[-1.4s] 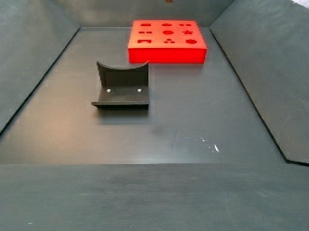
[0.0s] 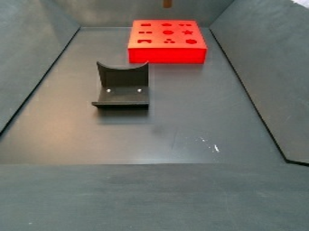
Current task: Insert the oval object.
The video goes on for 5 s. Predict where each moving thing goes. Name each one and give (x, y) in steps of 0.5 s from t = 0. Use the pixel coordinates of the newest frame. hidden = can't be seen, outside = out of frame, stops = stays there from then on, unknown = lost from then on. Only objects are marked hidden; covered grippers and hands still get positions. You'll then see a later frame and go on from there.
brown oval peg: (168, 3) (168, 4) (168, 4) (166, 5) (161, 5) (158, 6) (159, 7) (163, 9) (166, 12) stops

